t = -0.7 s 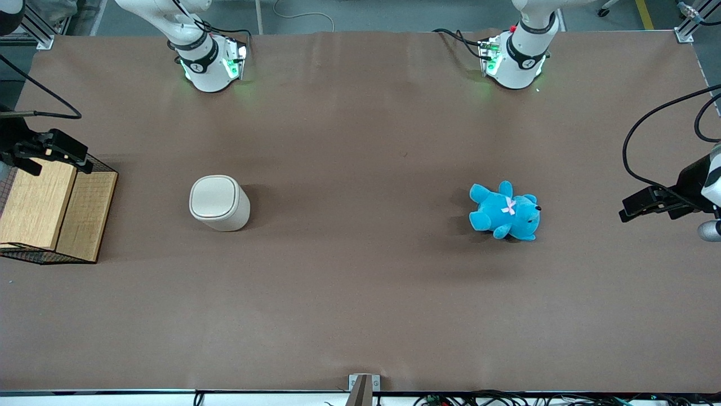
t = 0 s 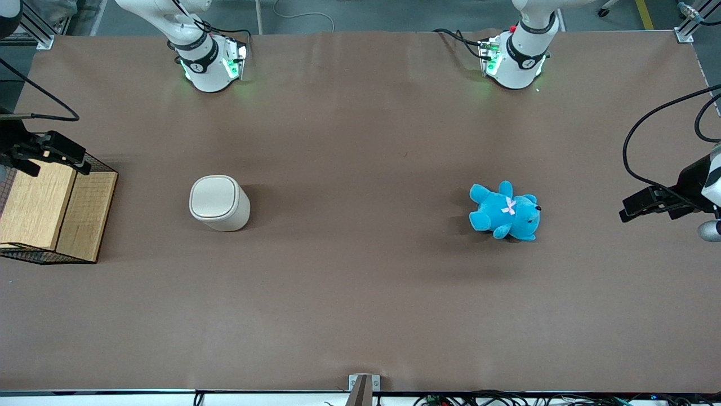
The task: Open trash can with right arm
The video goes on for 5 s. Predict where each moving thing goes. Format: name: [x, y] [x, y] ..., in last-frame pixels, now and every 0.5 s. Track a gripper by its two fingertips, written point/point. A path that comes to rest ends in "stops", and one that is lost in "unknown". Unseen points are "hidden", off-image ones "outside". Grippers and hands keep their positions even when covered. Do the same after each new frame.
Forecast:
gripper: [42, 173]/[89, 171] [91, 189]/[134, 184] [155, 194]/[180, 190] [199, 188]/[199, 188] [212, 190]/[212, 190] [214, 193]/[215, 193] [188, 177]/[189, 177] [127, 181]/[154, 179] [68, 172]/[114, 170] [38, 168]/[86, 164] [39, 166]/[87, 163]

